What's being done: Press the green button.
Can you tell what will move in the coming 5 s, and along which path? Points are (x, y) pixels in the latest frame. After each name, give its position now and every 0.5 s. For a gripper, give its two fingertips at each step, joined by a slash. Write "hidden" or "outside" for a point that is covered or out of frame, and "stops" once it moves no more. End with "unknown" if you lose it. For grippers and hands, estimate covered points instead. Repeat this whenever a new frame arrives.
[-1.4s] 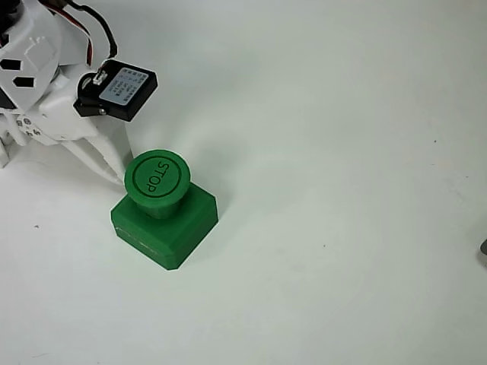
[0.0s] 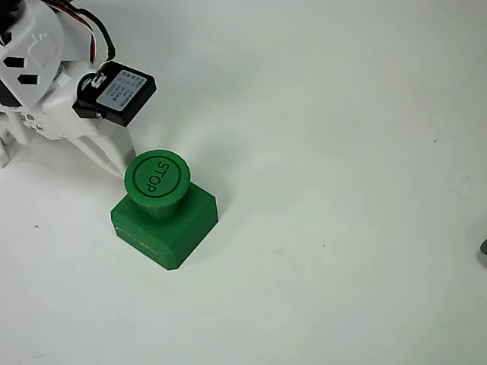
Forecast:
white robot gripper: (125, 178)/(135, 182) (144, 139)/(157, 142) (146, 107)/(159, 109) (132, 111)/(144, 114) (116, 136)/(128, 141) (129, 145)/(141, 151) (142, 154)/(154, 160) (142, 167)/(153, 173) (153, 170)/(164, 176) (135, 146)/(145, 154) (119, 107)/(132, 112)

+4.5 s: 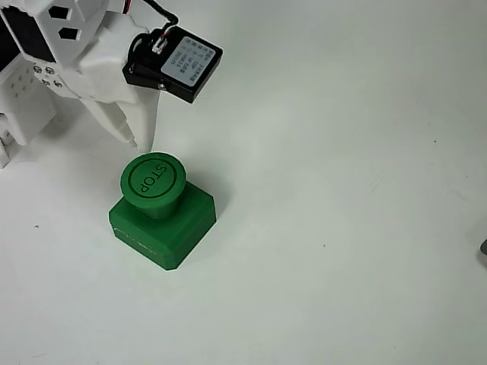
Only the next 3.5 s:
white robot gripper: (135, 146)/(145, 154) (119, 107)/(132, 112) (115, 81)/(126, 78) (135, 111)/(148, 110) (155, 140)/(169, 141) (149, 160)/(163, 162) (138, 166)/(151, 168) (136, 166)/(148, 169)

